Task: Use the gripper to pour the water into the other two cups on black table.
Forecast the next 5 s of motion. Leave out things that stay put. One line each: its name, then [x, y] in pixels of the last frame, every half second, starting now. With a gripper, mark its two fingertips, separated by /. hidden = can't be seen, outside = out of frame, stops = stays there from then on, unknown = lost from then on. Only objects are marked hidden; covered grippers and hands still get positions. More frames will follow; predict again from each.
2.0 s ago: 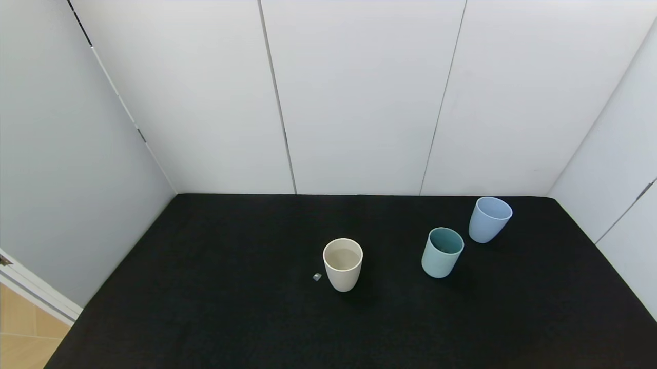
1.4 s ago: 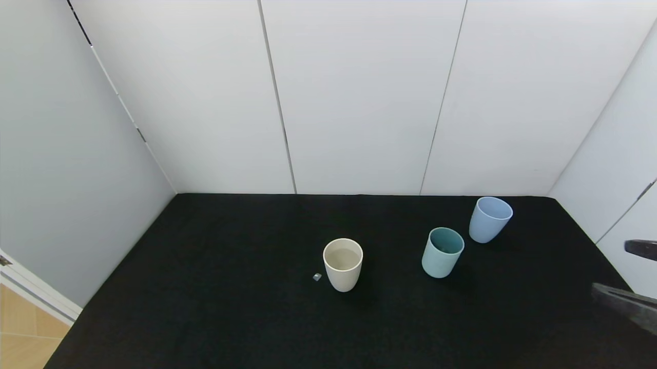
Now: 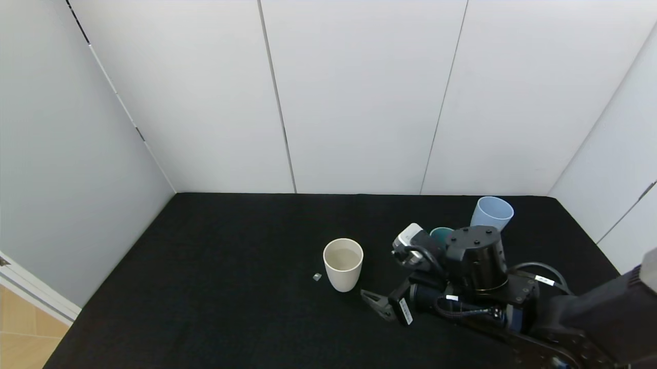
cream cup: [343, 264] [343, 264] [343, 264] [343, 264] [343, 264] [344, 264] [346, 261] [354, 248] [382, 218] [434, 187] [495, 173]
robot's right gripper: [365, 293]/[399, 262] [344, 293]/[376, 263] [333, 284]/[365, 256] [329, 276]/[360, 250] [326, 270]/[358, 246] [329, 267]/[355, 247] [331, 266]/[355, 247] [333, 254]/[358, 236] [360, 220]/[386, 204] [417, 181]/[446, 168] [476, 164]/[507, 152]

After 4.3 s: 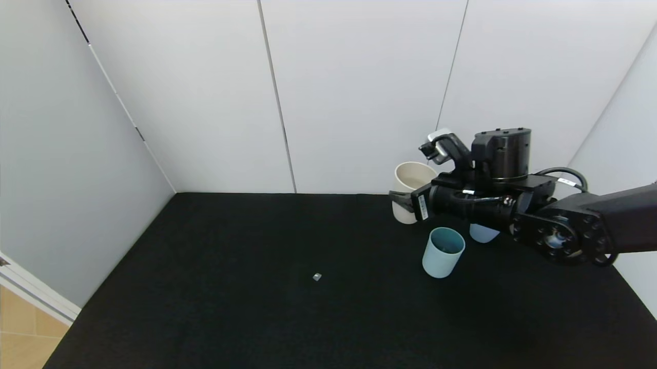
cream cup: [414, 192] [474, 177] [535, 163] [562, 175] [559, 192] [552, 195] [548, 192] [543, 193] [539, 195] stops
robot's right gripper: [396, 192]/[424, 178] [456, 167]/[486, 155] [514, 162]/[546, 152] [544, 174]/[575, 164] [539, 194]/[569, 181] [533, 198]/[559, 183] [529, 195]/[553, 176] [528, 199]/[549, 177] [525, 202]/[544, 178] stops

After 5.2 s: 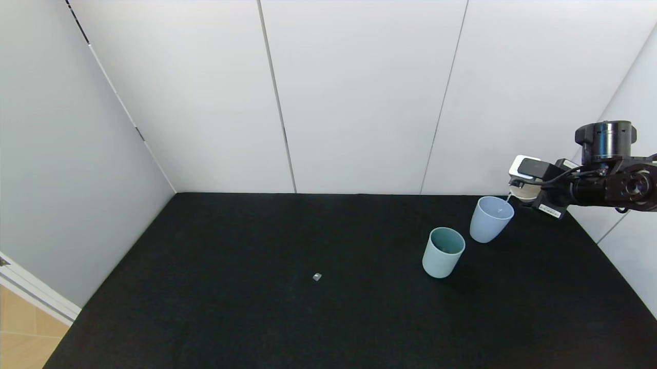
cream cup: [537, 192] [538, 188] [541, 184] [542, 184] [543, 185] [541, 185] [539, 185] [537, 185] [536, 183] [533, 182] [522, 184]
robot's right gripper: [526, 202]/[541, 175] [530, 199]/[544, 171] [531, 195]/[545, 166] [533, 193]/[546, 164] [532, 196]/[546, 167] [532, 196]/[545, 167] [530, 196]/[543, 167] [527, 196]/[541, 167] [523, 193]/[542, 167] [519, 190]/[543, 166] [503, 193]/[527, 168]

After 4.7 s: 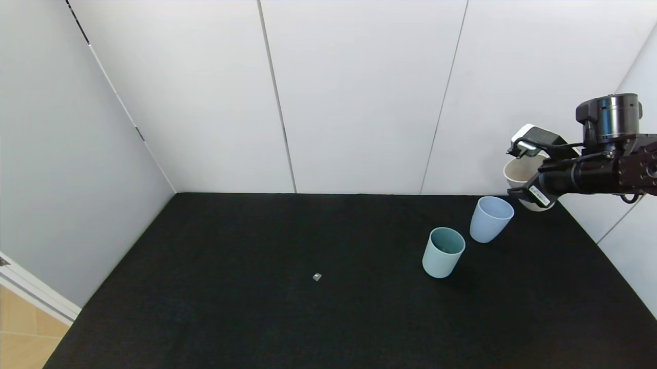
cream cup: [531, 181] [514, 187] [501, 201] [490, 214] [489, 217] [487, 218] stops
robot's right gripper: [512, 190]/[537, 166] [496, 197]/[518, 170] [485, 219]/[502, 188] [480, 231]/[493, 198] [482, 233]/[493, 200] [483, 236]/[491, 203] [479, 234]/[486, 201] [480, 236]/[484, 202] stops

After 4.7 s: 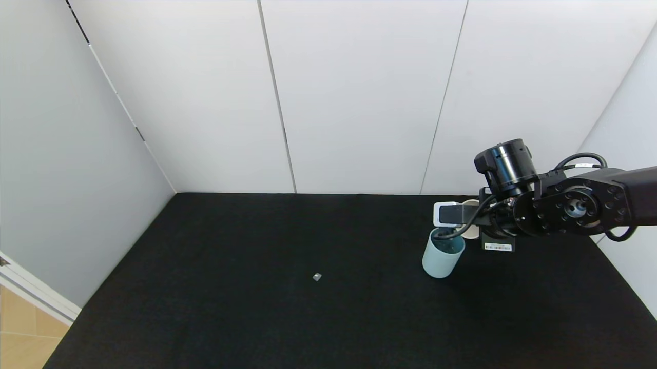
cream cup: [483, 219] [482, 220] [481, 221] [477, 223] [479, 230] [496, 237] [505, 243] [513, 256] [518, 272] [520, 282] [519, 285]
robot's right gripper: [479, 238]/[480, 203] [481, 237]/[481, 203] [482, 238]/[482, 203] [470, 243]/[475, 210] [464, 241]/[477, 210] [482, 248]/[501, 220] [484, 254]/[510, 234] [494, 257]/[522, 242] [501, 272]/[527, 259] [501, 282]/[527, 269] [501, 285]/[526, 272]

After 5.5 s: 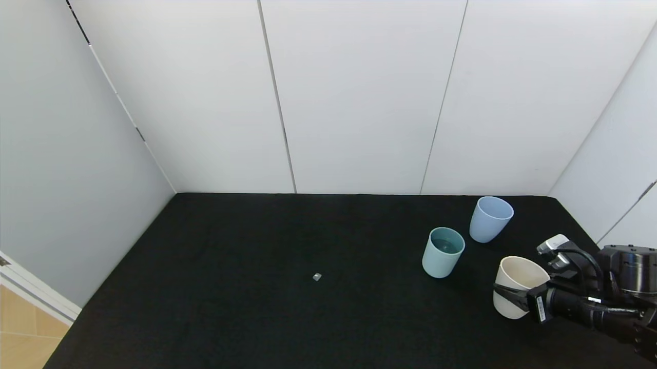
robot's right gripper: [500, 287]/[526, 274] [498, 288]/[528, 273] [497, 284]/[530, 269] [503, 274]/[539, 258] [521, 283]/[561, 265] [548, 306]/[594, 286] [592, 361]/[646, 337] outside outside outside outside

